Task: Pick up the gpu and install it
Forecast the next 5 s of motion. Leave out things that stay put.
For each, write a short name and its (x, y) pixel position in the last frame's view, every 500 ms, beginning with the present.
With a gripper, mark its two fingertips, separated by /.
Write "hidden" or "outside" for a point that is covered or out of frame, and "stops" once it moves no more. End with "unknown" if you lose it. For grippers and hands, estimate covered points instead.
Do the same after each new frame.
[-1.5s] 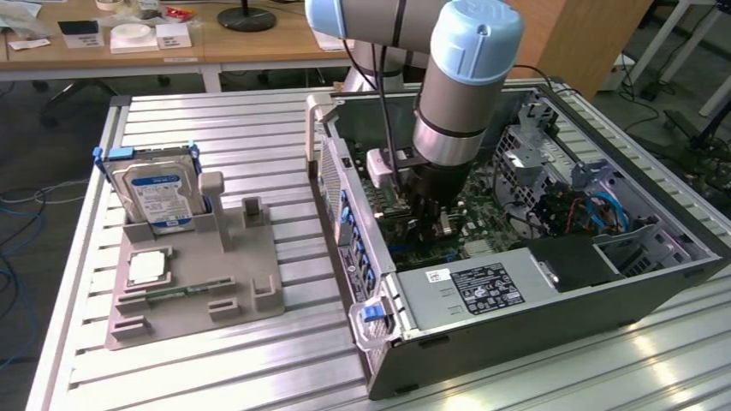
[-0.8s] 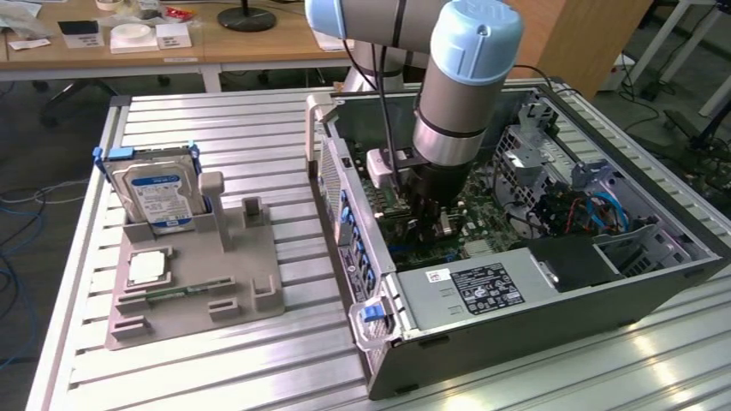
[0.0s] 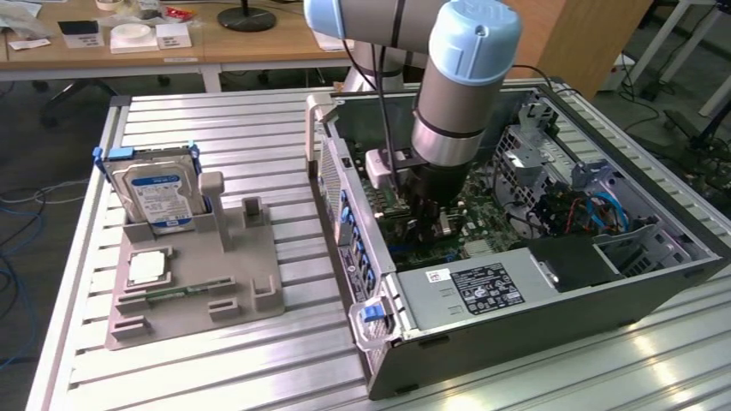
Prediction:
black robot gripper: (424, 233)/(423, 226) (423, 235)/(422, 228) (422, 236)/(421, 229) (421, 237)/(420, 231) (421, 237)/(420, 231) (422, 238)/(420, 228) (423, 237)/(420, 223) (426, 229)/(423, 213) (428, 220)/(425, 209) stops

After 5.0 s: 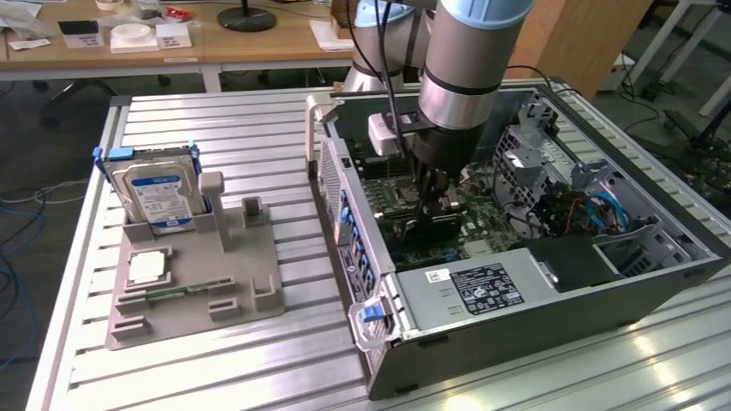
black robot gripper: (428, 215)/(427, 210) (428, 215)/(427, 210) (428, 215)/(427, 210) (428, 215)/(427, 210) (428, 215)/(427, 210) (427, 215)/(426, 210) (427, 214)/(425, 209) (426, 213)/(424, 208) (423, 212)/(422, 208) (418, 212)/(417, 208) (411, 214)/(410, 209)

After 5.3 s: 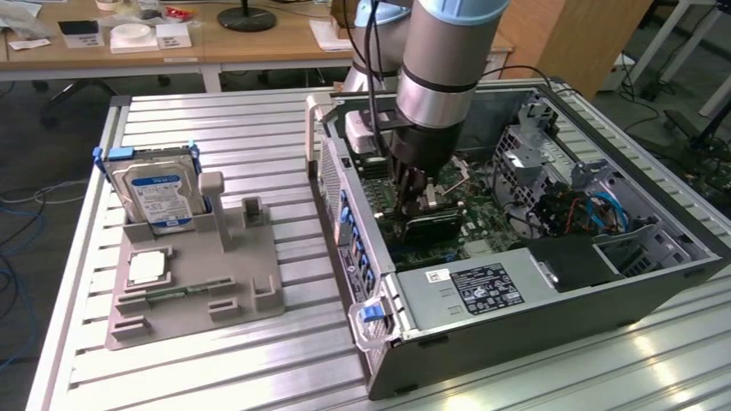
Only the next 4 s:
black robot gripper: (407, 215)/(405, 210) (405, 216)/(403, 212) (403, 218)/(401, 213) (401, 220)/(399, 215) (400, 220)/(399, 215) (401, 219)/(399, 214) (404, 217)/(403, 213) (413, 215)/(412, 211) (421, 213)/(420, 209)

